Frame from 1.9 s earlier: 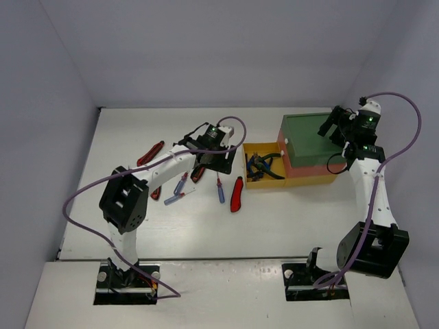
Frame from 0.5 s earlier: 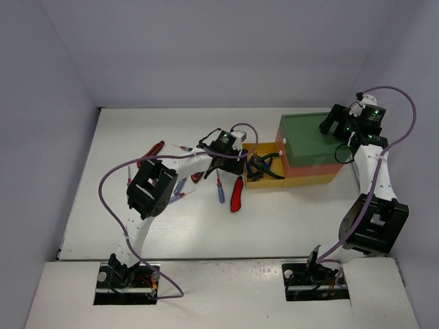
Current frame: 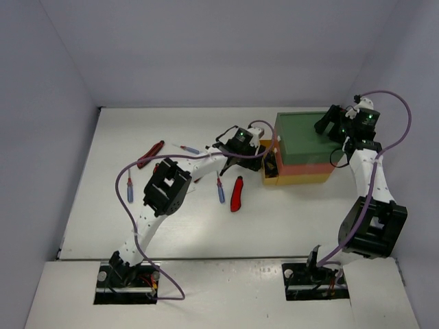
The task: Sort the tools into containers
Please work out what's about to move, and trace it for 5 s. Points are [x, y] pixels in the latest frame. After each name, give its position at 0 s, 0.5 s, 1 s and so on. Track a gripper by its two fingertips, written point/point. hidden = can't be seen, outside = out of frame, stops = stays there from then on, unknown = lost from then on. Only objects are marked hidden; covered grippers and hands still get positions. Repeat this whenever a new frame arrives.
yellow drawer with pliers: [287, 163] [297, 164] [298, 164] [298, 164] stops
red drawer: [305, 151] [304, 152] [304, 153] [303, 153] [302, 153] [301, 154] [300, 154] [300, 154] [299, 154] [286, 153] [278, 153]
robot's left gripper: [247, 163]/[260, 168] [259, 157]/[273, 159] [256, 159]/[270, 161] [248, 150]/[261, 155] [264, 150]/[271, 157] [266, 150]/[271, 160] [267, 148]/[271, 160] [269, 147]/[271, 156] [271, 149]/[271, 152] [259, 147]/[260, 151] [244, 150]/[245, 154]

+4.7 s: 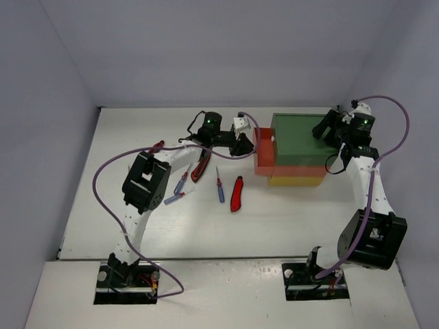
red drawer: [281, 153] [276, 154] [271, 155] [268, 155] stops
blue-handled screwdriver: [219, 186] [219, 186] [219, 186] [219, 186] [219, 186] [219, 186] [219, 186] [241, 127] [242, 148] [242, 157] [242, 157]
robot's left gripper: [253, 148]/[254, 151] [242, 151]/[243, 154] [235, 144]/[240, 154] [206, 126]/[219, 137] [129, 151]/[157, 153] [124, 172]/[151, 172] [126, 172]/[153, 173] [133, 169]/[159, 170] [136, 171]/[162, 172] [150, 184]/[168, 190] [164, 194]/[177, 201]
robot's right gripper: [315, 130]/[332, 138] [316, 131]/[334, 139] [317, 132]/[338, 140] [297, 108]/[321, 111] [216, 155]/[237, 149] [210, 184]/[225, 182] [217, 189]/[221, 189] [232, 137]/[237, 137] [245, 153]/[255, 153] [245, 143]/[263, 143] [251, 150]/[270, 149]

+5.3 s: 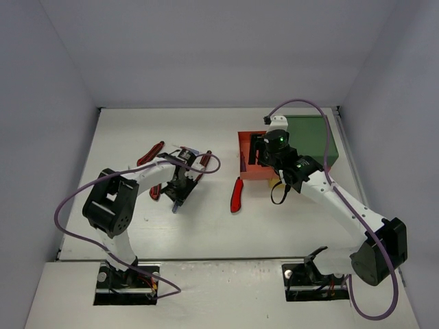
blue-handled screwdriver: [180, 199] [199, 188] [237, 132] [241, 143] [245, 154] [246, 158] stops
blue-handled screwdriver: hidden [182, 180] [182, 180] [182, 180] [182, 180] [182, 180] [182, 180] [217, 138] [254, 153] [251, 157] [250, 158]
robot's left gripper: [175, 200]/[181, 204] [195, 192]/[198, 193] [238, 137]/[241, 137] [240, 149]/[257, 148] [183, 161]/[201, 162] [170, 181]/[186, 185] [177, 184]/[180, 185] [215, 147]/[219, 147] [251, 155]/[260, 154] [214, 142]/[231, 142] [121, 182]/[137, 176]
robot's right gripper: [251, 152]/[270, 152] [254, 150]/[273, 149] [270, 142]/[291, 144] [277, 145]/[299, 149] [273, 147]/[295, 150] [268, 150]/[290, 151] [268, 149]/[290, 151] [271, 148]/[293, 150] [273, 147]/[295, 150] [273, 147]/[296, 150] [265, 152]/[287, 153]

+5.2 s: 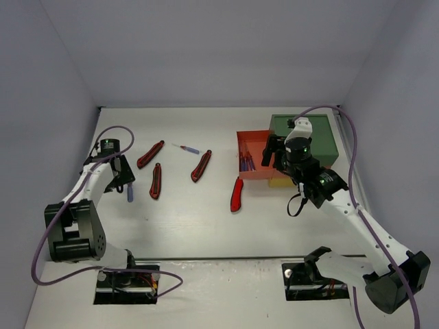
blue-handled screwdriver: [130, 186] [130, 186] [152, 175] [210, 147] [249, 143] [263, 156] [260, 159] stops
blue-handled screwdriver: [187, 149] [187, 149] [187, 149] hidden hidden hidden [187, 149] [187, 150] [186, 151] [214, 147] [256, 140]
robot's left gripper: [113, 189]/[128, 183] [120, 192]/[132, 186] [129, 186]/[133, 185] [202, 138]/[205, 137] [247, 148]/[256, 145] [218, 138]/[232, 130] [187, 141]/[199, 132] [181, 151]/[192, 143] [183, 151]/[185, 150] [197, 138]/[200, 137] [255, 134]/[258, 134]
robot's right gripper: [264, 152]/[286, 153] [267, 152]/[289, 153] [268, 152]/[290, 153] [268, 152]/[291, 153] [271, 150]/[294, 152] [272, 149]/[296, 151] [273, 153]/[297, 155] [273, 158]/[295, 161] [272, 160]/[295, 162] [275, 156]/[299, 158] [292, 137]/[321, 141]

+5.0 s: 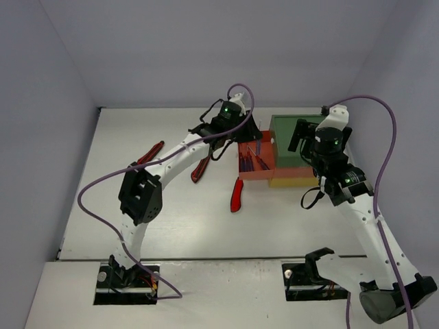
three-colour drawer cabinet: [303, 151] [303, 151] [303, 151] [303, 151] [304, 150] [305, 149] [302, 148] [295, 148] [288, 148] stops
yellow drawer with pliers: [294, 165] [294, 165] [294, 165] [294, 165] [295, 165] [295, 163] [294, 163] [288, 163] [282, 163] stops
red drawer: [264, 155] [264, 155] [264, 155] [267, 154] [283, 153] [299, 152] [298, 152] [291, 152] [285, 152] stops
green drawer: [303, 141] [303, 141] [303, 141] [303, 141] [304, 141] [305, 139] [303, 139] [296, 139] [288, 139] stops
blue-handled screwdriver: [259, 140] [268, 157] [265, 158] [263, 159] [264, 158] hidden hidden hidden hidden hidden hidden
robot's left gripper: [256, 136]/[261, 136] [247, 144]/[260, 142] [210, 140]/[220, 141] [223, 158]/[231, 163] [250, 150]/[257, 155] [268, 150]/[275, 154] [247, 130]/[255, 135] [257, 133]/[261, 143] [259, 133]/[261, 143] [259, 142]/[260, 143] [259, 138]/[260, 146]
robot's right gripper: [296, 135]/[326, 141] [324, 118]/[350, 129] [316, 124]/[337, 135] [313, 126]/[332, 136] [312, 129]/[331, 140] [314, 130]/[333, 140] [313, 131]/[332, 140] [302, 132]/[318, 138] [297, 132]/[314, 138] [298, 132]/[314, 137] [303, 133]/[316, 137]

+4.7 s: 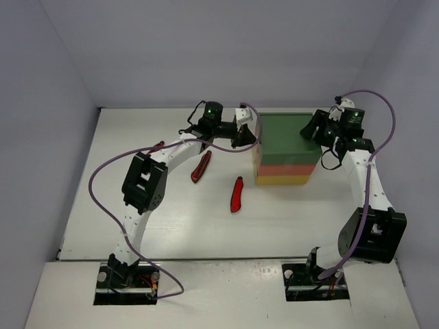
green drawer: [287, 139] [287, 139] [284, 139] [281, 140] [270, 141] [259, 143] [255, 143] stops
red and black utility knife: [201, 167] [201, 167] [201, 167] [201, 167] [201, 167] [201, 167] [201, 167] [201, 167] [201, 167] [195, 164] [189, 161]
robot's left gripper: [259, 142]/[259, 143] [259, 137]/[261, 145] [260, 138]/[261, 142] [256, 137]/[257, 141] [240, 138]/[241, 141] [230, 142]/[231, 145] [223, 138]/[227, 147] [194, 133]/[206, 138] [194, 161]/[208, 166] [196, 165]/[202, 166] [192, 138]/[199, 137]
robot's right gripper: [301, 132]/[315, 137] [303, 133]/[316, 138] [303, 134]/[316, 138] [314, 135]/[320, 138] [319, 136]/[324, 138] [320, 136]/[325, 138] [321, 136]/[332, 141] [322, 129]/[341, 136] [319, 134]/[341, 141] [318, 138]/[340, 145] [314, 139]/[337, 145]

